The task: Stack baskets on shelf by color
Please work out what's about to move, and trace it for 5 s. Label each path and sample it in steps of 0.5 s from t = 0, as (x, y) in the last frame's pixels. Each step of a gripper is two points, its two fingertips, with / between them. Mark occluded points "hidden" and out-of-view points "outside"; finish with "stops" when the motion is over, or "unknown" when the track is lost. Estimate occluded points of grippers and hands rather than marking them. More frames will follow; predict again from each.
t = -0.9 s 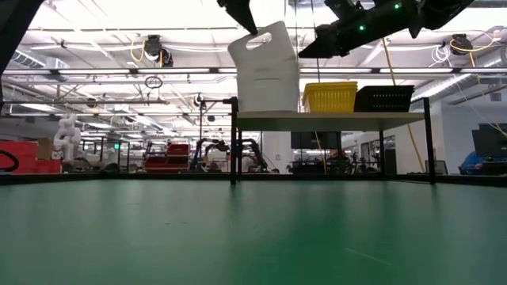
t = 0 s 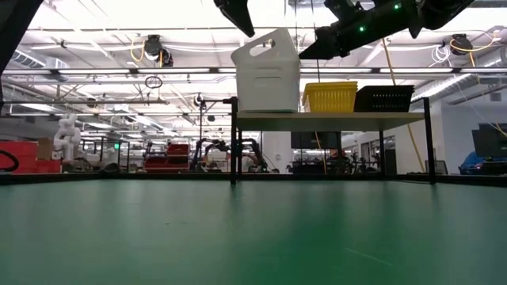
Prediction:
white plastic basket: (268, 63) (268, 62) (269, 61) (268, 61) (267, 62) (267, 68) (269, 77) (269, 78) stops
robot's left gripper: (253, 38)/(253, 37) (257, 47)/(257, 45) (264, 40)/(264, 40) (265, 33)/(265, 33) (259, 36)/(259, 35) (265, 34)/(265, 32) (254, 24)/(256, 22) (274, 31)/(275, 27) (275, 89)/(278, 88) (279, 81)/(281, 79) (227, 60)/(229, 55)
robot's right gripper: (303, 56)/(307, 55) (303, 56)/(307, 55) (304, 56)/(307, 55) (302, 55)/(306, 55) (301, 55)/(305, 54) (301, 54)/(305, 54) (325, 25)/(328, 25) (317, 16)/(318, 17) (321, 5)/(321, 7) (322, 9)/(322, 11) outside

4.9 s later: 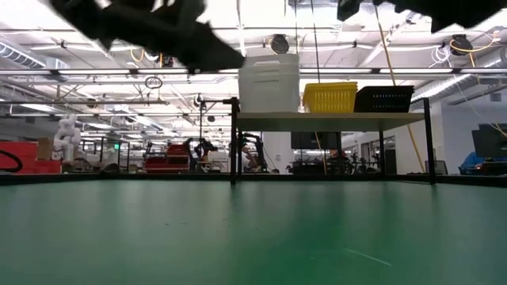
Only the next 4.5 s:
robot's left gripper: (244, 61)/(246, 57) (174, 41)/(174, 35) (156, 65)/(156, 60) (150, 102)/(151, 99) (137, 99)/(137, 97) (137, 97)/(135, 94) stops
robot's right gripper: outside outside (393, 35)/(389, 39) (394, 64)/(390, 67) (395, 69)/(391, 71) (397, 80)/(393, 82) stops

